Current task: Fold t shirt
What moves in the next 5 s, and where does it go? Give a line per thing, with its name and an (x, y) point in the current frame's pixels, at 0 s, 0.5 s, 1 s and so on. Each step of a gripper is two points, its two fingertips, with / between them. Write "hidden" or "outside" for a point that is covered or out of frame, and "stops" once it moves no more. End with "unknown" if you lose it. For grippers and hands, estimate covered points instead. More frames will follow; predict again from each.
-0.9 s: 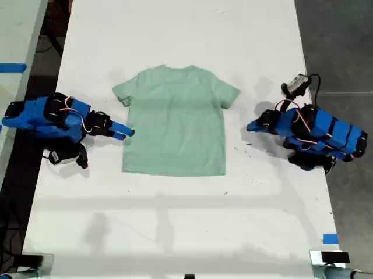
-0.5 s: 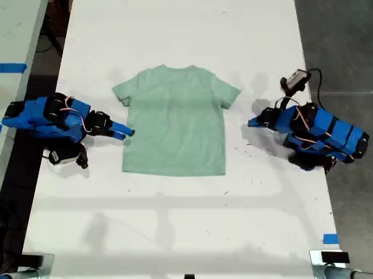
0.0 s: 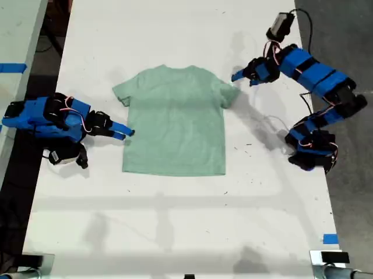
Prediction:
robot's right gripper: (249, 80)/(262, 84) (242, 89)/(248, 91) (225, 75)/(226, 75) (181, 99)/(186, 99) (223, 111)/(224, 111) (246, 141)/(246, 141) (248, 140)/(249, 140) (248, 140)/(249, 141) (248, 140)/(249, 141) (248, 137)/(251, 138) (248, 137)/(250, 138)

